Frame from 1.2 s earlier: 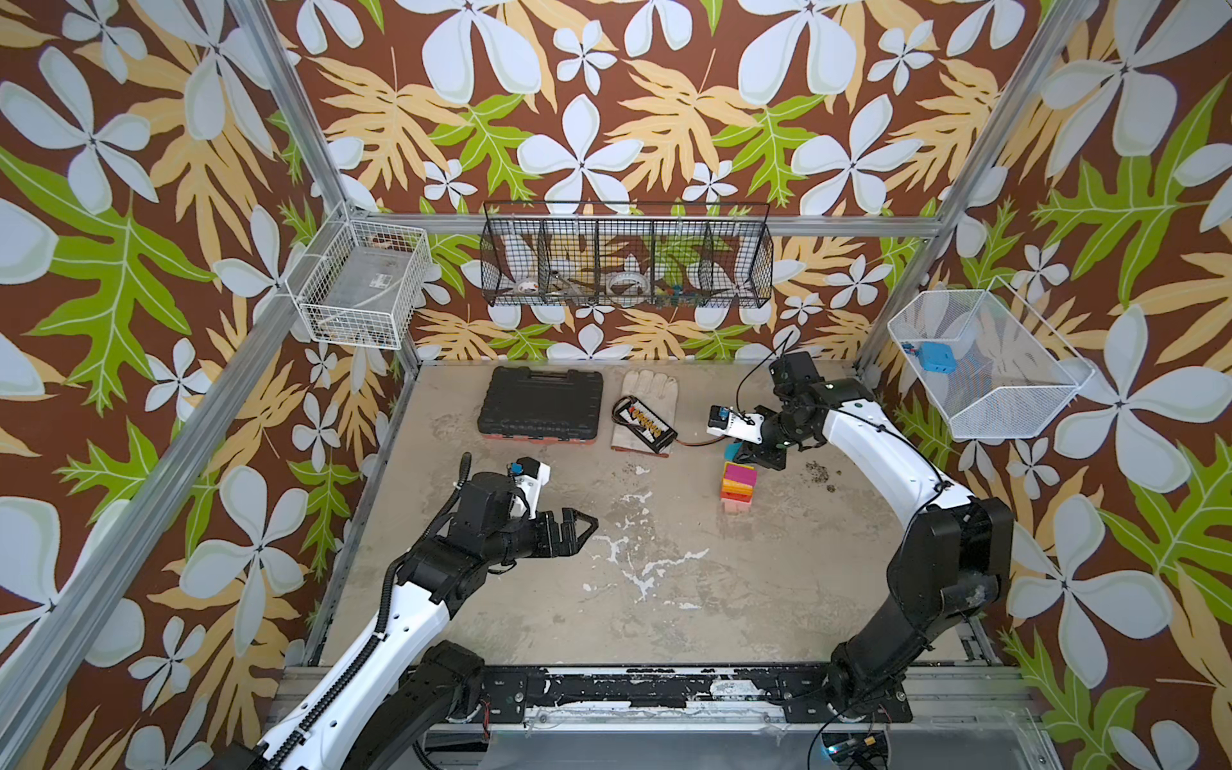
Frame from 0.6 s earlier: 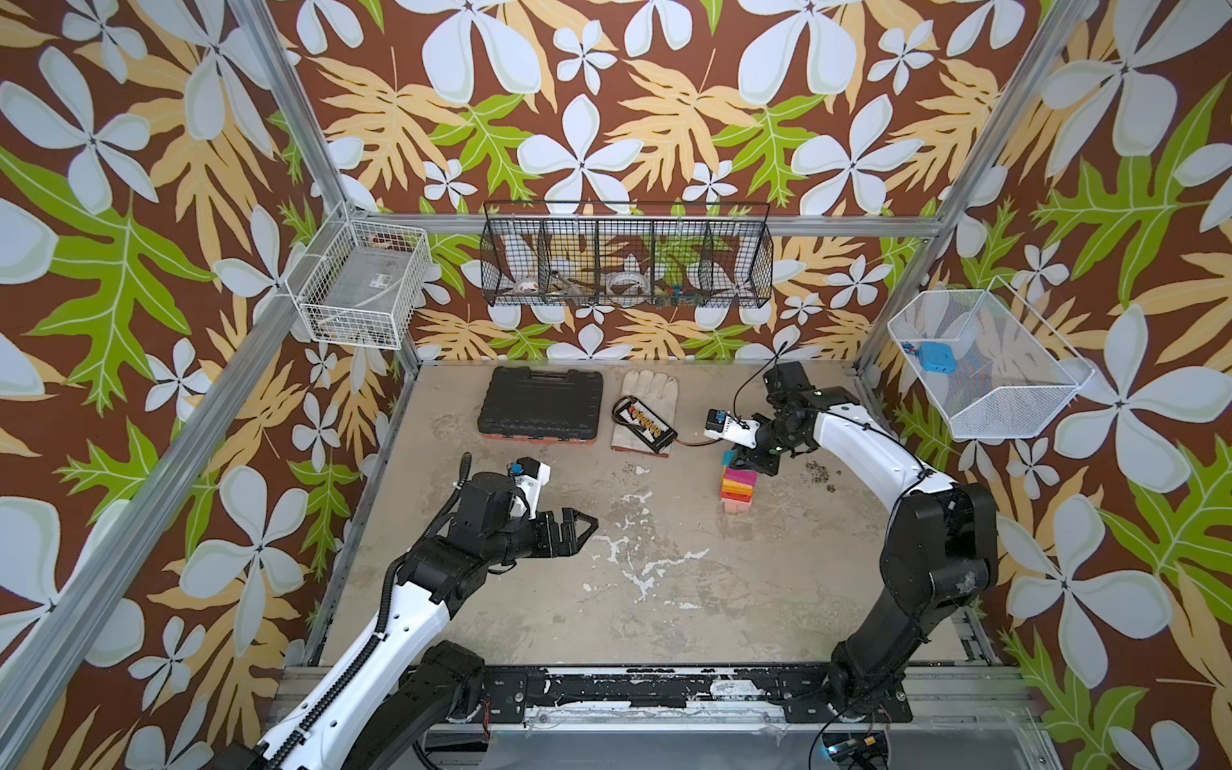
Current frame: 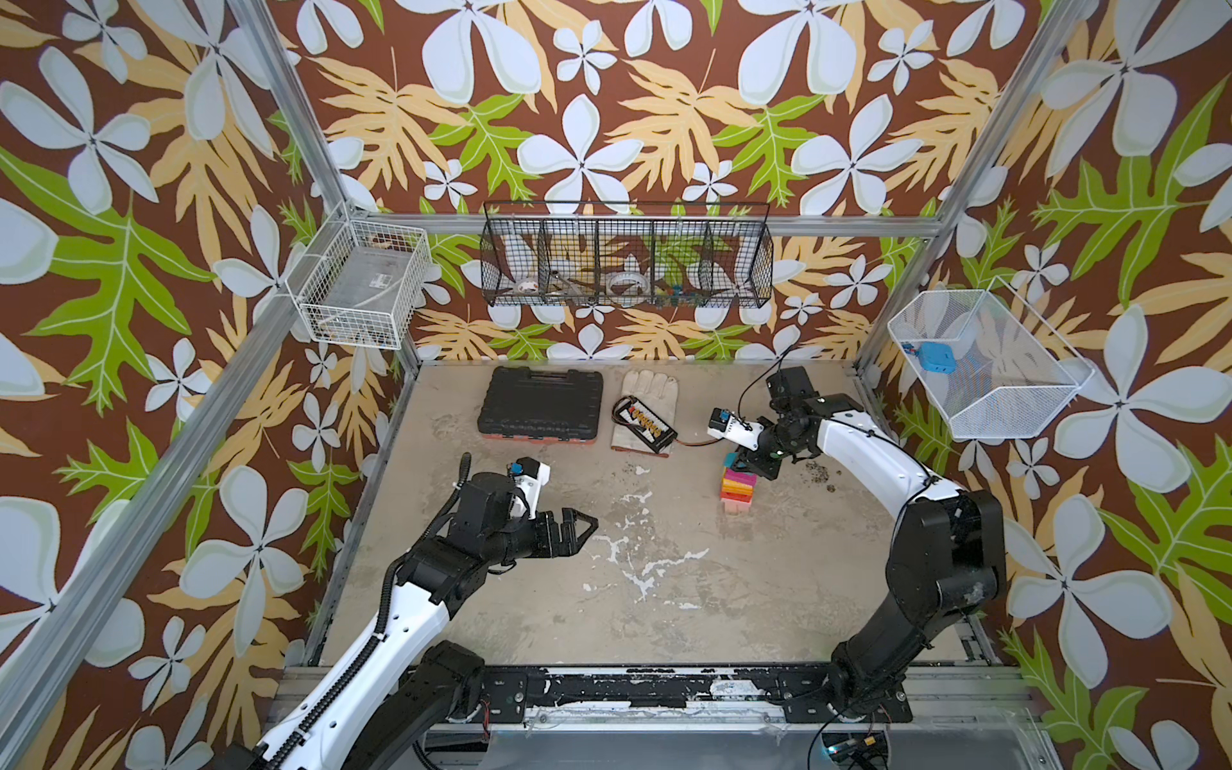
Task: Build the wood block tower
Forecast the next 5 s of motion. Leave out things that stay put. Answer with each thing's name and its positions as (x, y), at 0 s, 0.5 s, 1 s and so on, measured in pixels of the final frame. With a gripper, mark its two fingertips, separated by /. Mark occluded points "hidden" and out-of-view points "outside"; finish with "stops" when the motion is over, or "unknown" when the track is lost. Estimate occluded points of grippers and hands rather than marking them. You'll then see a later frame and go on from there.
robot's left gripper: (557, 525)/(596, 523) (557, 525)/(596, 523) (557, 525)/(596, 523) (557, 525)/(596, 523) (557, 525)/(596, 523) (557, 525)/(596, 523) (557, 525)/(596, 523) (557, 525)/(596, 523) (557, 525)/(596, 523) (546, 519)/(586, 513) (489, 481)/(538, 474)
robot's right gripper: (733, 467)/(736, 459) (734, 470)/(737, 462) (734, 473)/(737, 462) (733, 476)/(738, 463) (735, 477)/(740, 462) (735, 477)/(739, 463) (736, 479)/(740, 465) (736, 478)/(740, 463) (734, 482)/(742, 451) (734, 453)/(756, 403) (813, 405)/(874, 389)

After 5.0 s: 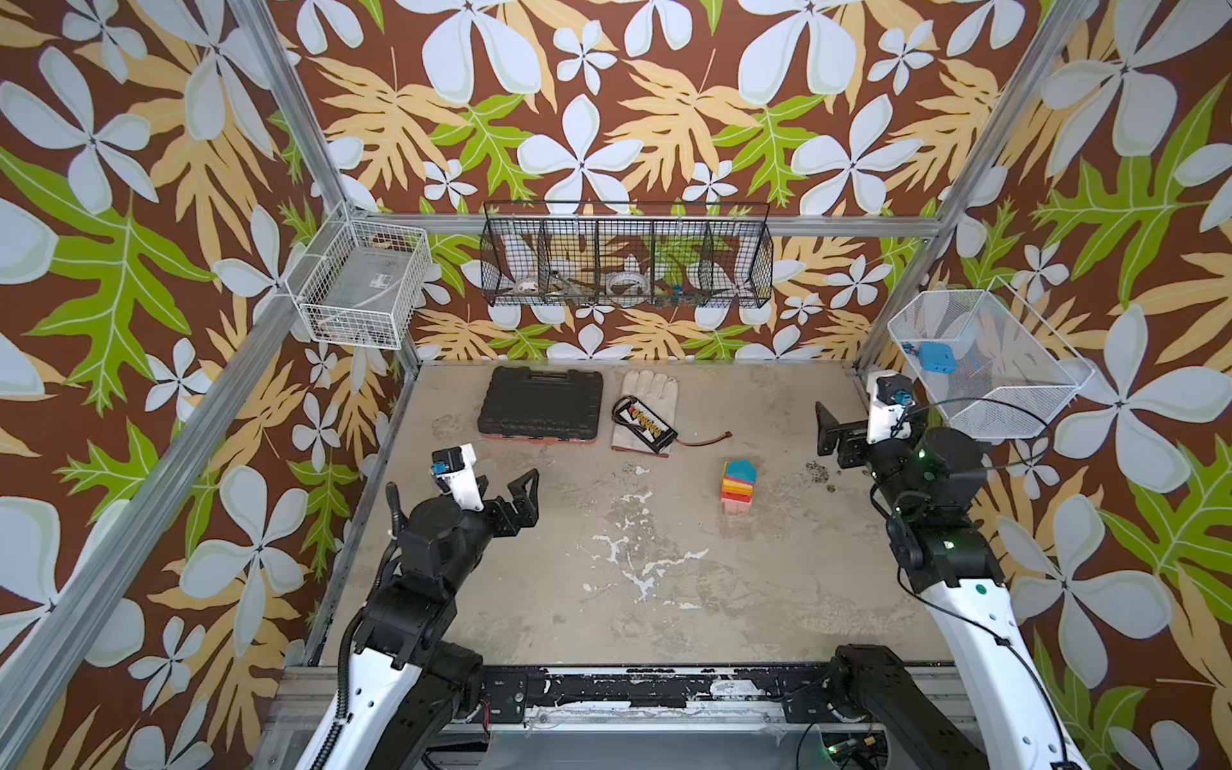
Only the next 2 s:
robot's left gripper: (486, 478)/(535, 472) (457, 486)/(503, 468) (439, 503)/(490, 483) (447, 489)/(498, 477) (455, 480)/(506, 471)
robot's right gripper: (818, 404)/(880, 393) (827, 486)/(879, 505) (816, 469)/(865, 486) (814, 468)/(863, 484) (795, 470)/(844, 477)

